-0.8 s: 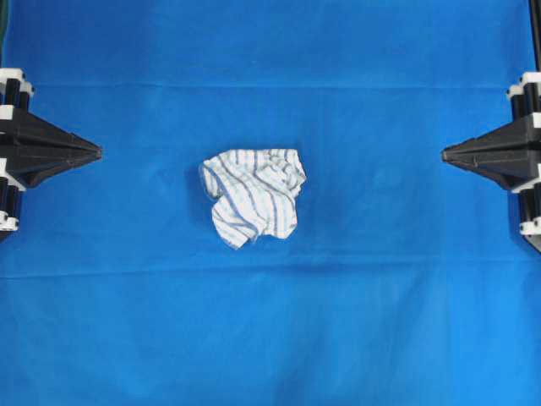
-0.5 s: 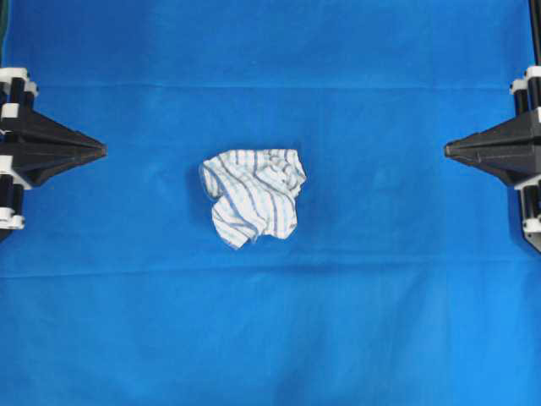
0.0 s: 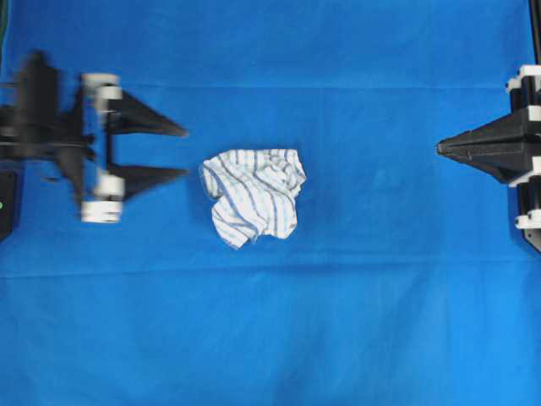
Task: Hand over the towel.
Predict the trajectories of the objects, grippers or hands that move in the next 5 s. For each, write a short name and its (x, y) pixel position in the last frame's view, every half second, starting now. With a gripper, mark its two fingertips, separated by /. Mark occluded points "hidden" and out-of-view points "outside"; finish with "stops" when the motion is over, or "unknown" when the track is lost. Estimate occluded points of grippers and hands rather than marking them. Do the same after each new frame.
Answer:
white towel with blue stripes: (254, 195) (254, 195) (255, 196) (259, 197) (293, 163) (283, 163) (283, 163) (281, 164) (273, 167) (273, 169) (288, 167)
left gripper: (188, 133)/(188, 173) (242, 162)/(248, 205) (247, 173)/(253, 212) (247, 186)/(250, 201) (258, 145)/(260, 163) (245, 142)/(245, 164) (245, 142)/(245, 164) (245, 142)/(245, 164) (245, 142)/(245, 164) (252, 136)/(247, 176) (226, 126)/(221, 183)
right gripper: (437, 145)/(437, 151) (428, 149)/(428, 154) (419, 154)/(419, 159) (418, 155)/(418, 160) (419, 154)/(419, 159) (418, 152)/(418, 157) (358, 147)/(357, 181) (302, 143)/(300, 200) (269, 152)/(269, 191) (265, 165)/(265, 177) (286, 162)/(286, 173)

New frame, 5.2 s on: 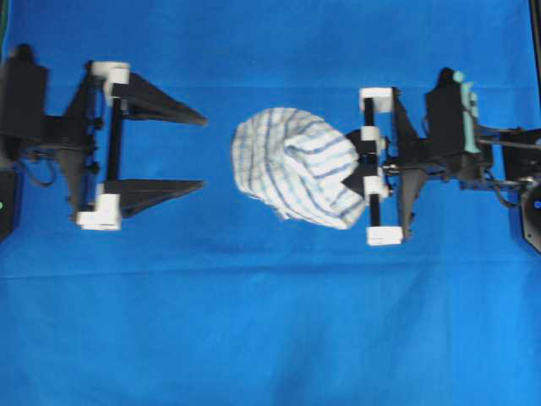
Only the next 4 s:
white towel with blue stripes: (298, 166) (302, 179) (260, 214) (255, 217) (252, 224) (256, 238) (254, 244) stops
left gripper: (207, 122)/(205, 184) (175, 117)/(172, 181) (180, 120)/(177, 183) (180, 120)/(177, 183) (180, 120)/(177, 183) (180, 120)/(177, 183) (180, 120)/(177, 183) (113, 121)/(108, 183) (74, 122)/(68, 184)
right gripper: (299, 159)/(299, 171) (307, 170)/(306, 181) (265, 201)/(265, 213) (260, 202)/(259, 214) (258, 188)/(259, 228) (290, 150)/(292, 194) (319, 135)/(319, 183) (396, 136)/(399, 184) (442, 137)/(445, 184)

